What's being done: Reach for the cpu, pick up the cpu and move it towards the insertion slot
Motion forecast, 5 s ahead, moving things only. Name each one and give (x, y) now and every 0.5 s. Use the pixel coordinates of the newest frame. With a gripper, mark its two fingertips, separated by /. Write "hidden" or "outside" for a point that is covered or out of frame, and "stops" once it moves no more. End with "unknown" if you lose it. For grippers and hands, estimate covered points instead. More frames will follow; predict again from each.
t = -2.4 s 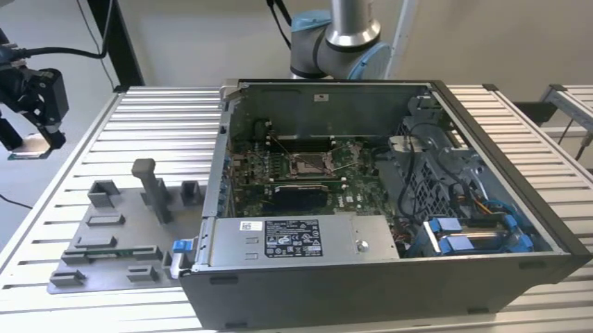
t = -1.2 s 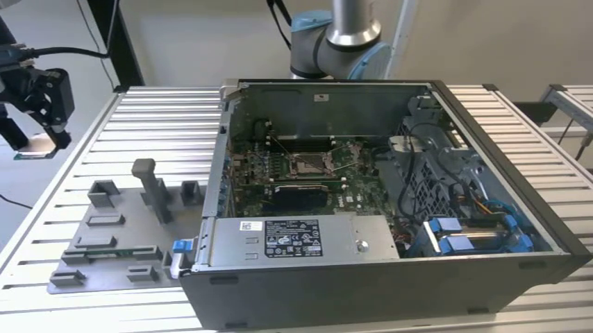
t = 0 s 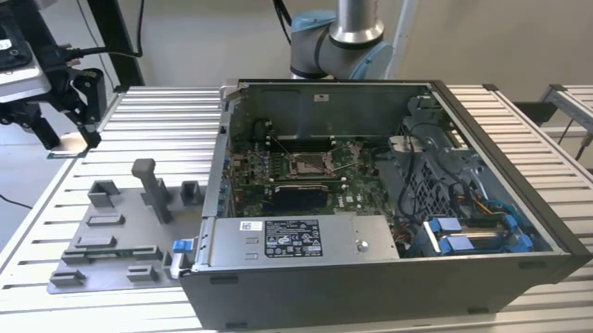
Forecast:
square metal-topped CPU: (69, 145) (83, 145) (96, 144) (109, 144) (119, 143) (129, 143) (140, 142) (150, 142) (160, 141) (171, 141) (182, 141)
black two-finger gripper: (54, 146)/(91, 144) (68, 146)/(104, 144) (80, 146)/(116, 144) (93, 145)/(128, 144) (104, 145)/(139, 143) (114, 145)/(149, 143) (124, 145)/(158, 143) (134, 144)/(168, 143) (145, 144)/(179, 142) (155, 144)/(189, 142) (166, 144)/(200, 142)

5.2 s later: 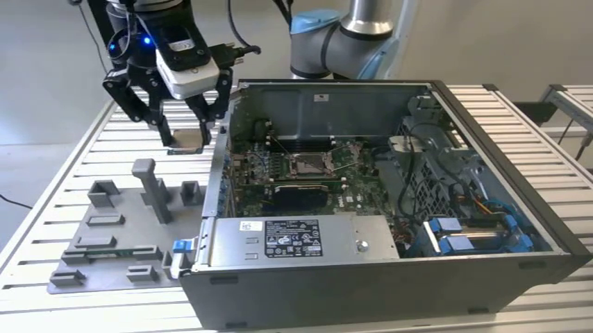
square metal-topped CPU: (186, 141) (199, 140) (211, 139) (224, 139) (235, 139) (247, 138) (259, 138) (269, 138) (277, 138) (284, 138) (292, 138)
black two-finger gripper: (170, 144)/(204, 142) (183, 143)/(216, 142) (195, 142)/(228, 141) (207, 142)/(241, 141) (219, 142)/(253, 140) (230, 142)/(264, 140) (242, 142)/(276, 140) (252, 142)/(286, 140) (260, 142)/(293, 140) (268, 142)/(301, 140) (275, 142)/(309, 140)

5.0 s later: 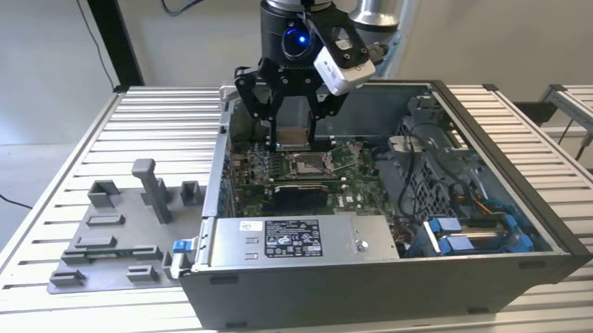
square metal-topped CPU: (292, 138) (303, 136) (314, 135) (323, 134) (323, 134) (323, 133) (321, 126) (319, 120) (318, 114) (317, 108) (317, 102)
black two-finger gripper: (275, 142)/(309, 140) (286, 140)/(320, 139) (297, 139)/(330, 138) (308, 138)/(340, 137) (308, 138)/(340, 137) (307, 136)/(339, 135) (306, 130)/(337, 129) (305, 123)/(335, 123) (303, 117)/(333, 117) (303, 111)/(331, 111) (303, 105)/(331, 105)

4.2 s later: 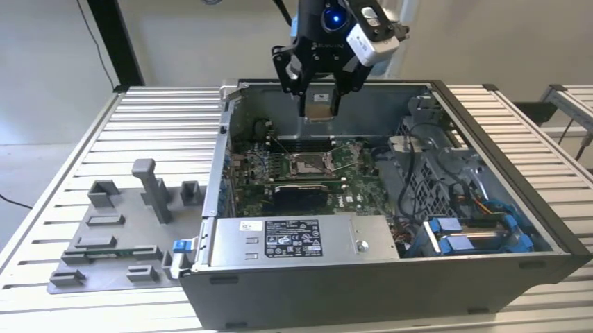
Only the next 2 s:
square metal-topped CPU: (318, 112) (317, 105) (317, 100) (319, 96) (320, 93)
black two-finger gripper: (303, 115)/(333, 115) (303, 108)/(331, 108) (303, 103)/(331, 103) (305, 99)/(332, 99) (307, 96)/(333, 96)

